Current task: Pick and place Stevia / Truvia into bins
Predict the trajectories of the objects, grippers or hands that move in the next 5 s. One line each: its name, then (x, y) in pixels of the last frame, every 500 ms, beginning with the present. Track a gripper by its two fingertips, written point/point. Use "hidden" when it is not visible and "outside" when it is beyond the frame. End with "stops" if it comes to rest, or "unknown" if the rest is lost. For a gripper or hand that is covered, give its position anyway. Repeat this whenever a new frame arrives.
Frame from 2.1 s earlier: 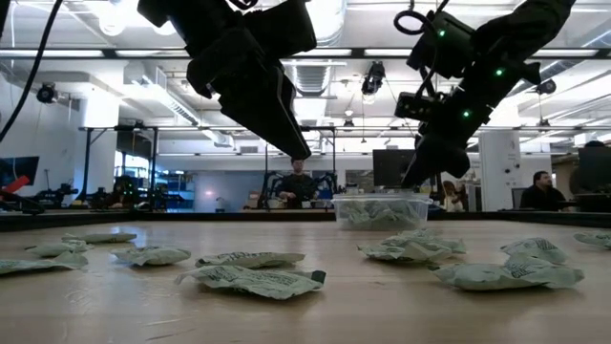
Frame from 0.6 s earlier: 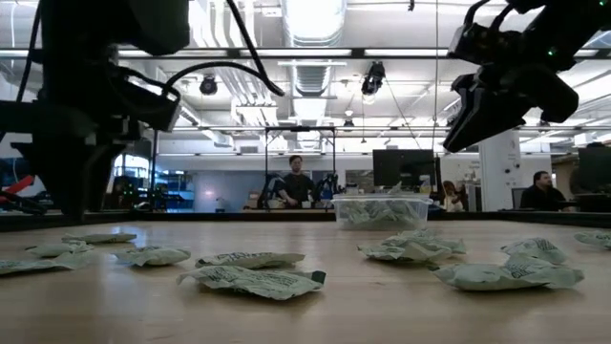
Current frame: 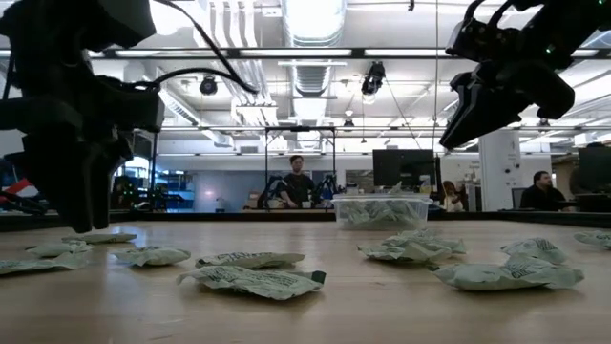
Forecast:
pale green sweetener packet: (99, 238) (101, 238) (187, 186) (268, 147) (329, 153) (359, 178) (356, 194) (355, 199) stops
robot's left gripper: (102, 223)/(88, 226) (87, 238)/(75, 242) (109, 224)/(108, 225) (266, 143)/(266, 143) (331, 157)/(331, 156) (349, 183)/(350, 183) (343, 189)/(344, 189) (344, 179)/(353, 179) (312, 155)/(315, 154) (282, 175)/(284, 177) (276, 183)/(277, 185)
robot's right gripper: (446, 146)/(443, 145) (442, 143)/(440, 141) (441, 142)/(439, 141) (441, 142)/(439, 140) (441, 143)/(439, 141) (443, 146)/(441, 144) (442, 147)/(440, 146) (447, 154)/(445, 153) (572, 201)/(565, 204) (590, 213)/(581, 215) (607, 244)/(598, 244)

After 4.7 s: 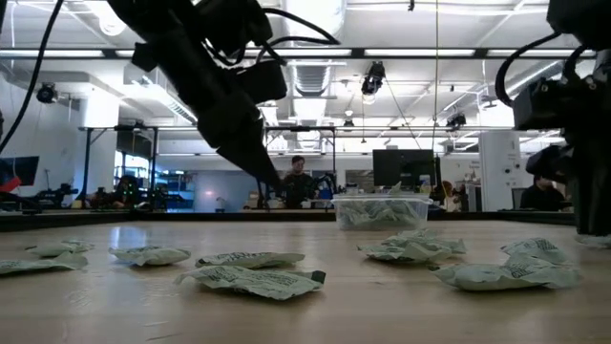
pale green sweetener packet: (600, 240) (604, 243) (604, 244) (604, 244) (581, 238) (559, 233) stops
robot's right gripper: (597, 234)/(588, 234) (607, 235)/(598, 236) (604, 221)/(594, 222) outside (599, 247)/(589, 245) (505, 206)/(502, 204) (539, 217)/(531, 213) (535, 224)/(525, 217) (539, 232)/(532, 228) (546, 238)/(541, 235) (536, 229)/(536, 229)

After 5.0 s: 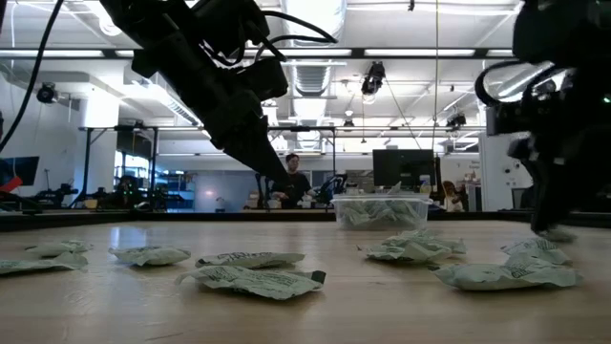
pale green sweetener packet: (555, 233) (450, 167) (391, 167) (396, 188) (396, 199) stops
robot's left gripper: (284, 180)/(286, 181) (284, 180)/(286, 181) (285, 179)/(287, 180) (280, 184)/(282, 186) (281, 183)/(283, 185) (282, 186)/(280, 183) (240, 194)/(217, 184) (86, 222)/(54, 219) (88, 230)/(47, 234) (91, 241)/(46, 247) (91, 245)/(46, 251)
robot's right gripper: (536, 229)/(536, 229) (442, 153)/(442, 153) (388, 157)/(388, 157) (392, 203)/(392, 203) (394, 194)/(395, 192) (403, 143)/(403, 143) (462, 161)/(453, 161) (452, 155)/(444, 155) stops

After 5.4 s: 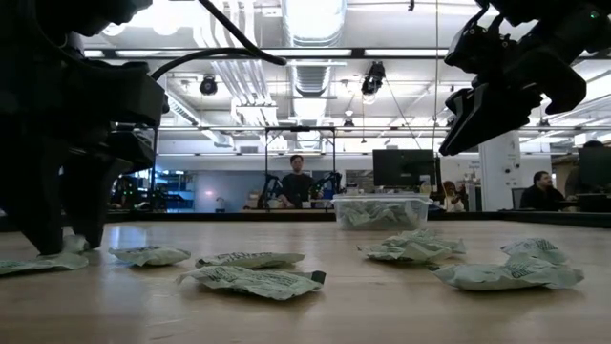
pale green sweetener packet: (69, 245) (149, 202) (229, 160) (310, 128) (359, 151) (385, 170) (388, 194) (388, 199) stops
robot's left gripper: (87, 246)/(54, 250) (85, 239)/(72, 241) (186, 189)/(181, 190) (319, 122)/(319, 123) (361, 144)/(362, 144) (388, 167)/(390, 167) (372, 162)/(384, 163) (320, 145)/(319, 144) (273, 161)/(265, 156) (263, 164)/(253, 160) (263, 165)/(253, 161)
robot's right gripper: (448, 153)/(443, 153) (447, 152)/(443, 152) (447, 152)/(443, 152) (450, 156)/(445, 156) (451, 158)/(447, 158) (454, 162)/(449, 162) (462, 166)/(458, 167) (587, 166)/(572, 172) outside outside outside

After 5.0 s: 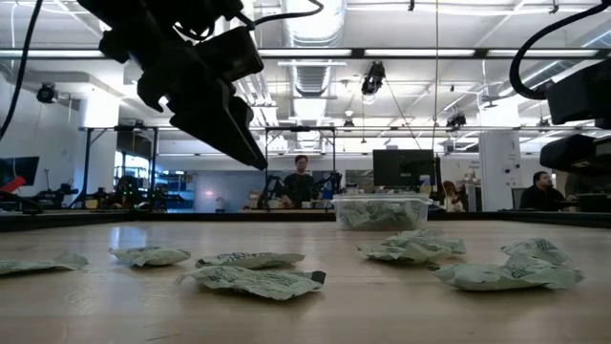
pale green sweetener packet: hidden (594, 215) (480, 176) (400, 160) (391, 176) (393, 192) (393, 198) stops
robot's left gripper: (263, 165)/(253, 161) (263, 165)/(253, 161) (265, 163)/(256, 159) (265, 164)/(255, 160) (263, 167)/(252, 163) (263, 167)/(252, 163) (260, 169)/(250, 165) (218, 167)/(177, 156) (200, 209)/(149, 209) (188, 234)/(133, 239) (169, 258)/(121, 266)
robot's right gripper: outside (605, 215)/(605, 215) (437, 121)/(437, 121) (391, 159)/(391, 159) (388, 183)/(388, 183) (386, 207)/(386, 206) (380, 179)/(382, 177) (414, 135)/(405, 137) (436, 153)/(429, 155) stops

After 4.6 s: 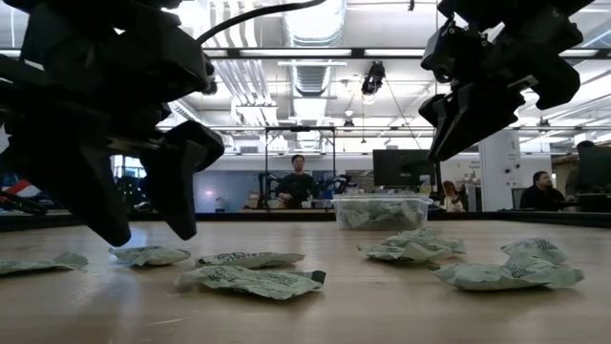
pale green sweetener packet: (151, 255) (153, 255) (191, 239) (243, 209) (332, 141) (356, 147) (372, 183) (372, 199) stops
robot's left gripper: (185, 235)/(127, 240) (167, 260)/(124, 268) (171, 253)/(150, 258) (242, 208)/(240, 210) (329, 139)/(329, 140) (362, 147)/(363, 147) (367, 178)/(370, 179) (353, 155)/(359, 156) (283, 123)/(277, 118) (233, 138)/(223, 132) (229, 147)/(218, 142)
robot's right gripper: (439, 159)/(433, 160) (437, 157)/(432, 158) (436, 156)/(431, 157) (436, 156)/(431, 157) (433, 154)/(428, 155) (434, 155)/(429, 156) (437, 159)/(432, 160) (438, 160)/(433, 161) (420, 171)/(412, 171) (412, 219)/(389, 218) (426, 241)/(403, 238)

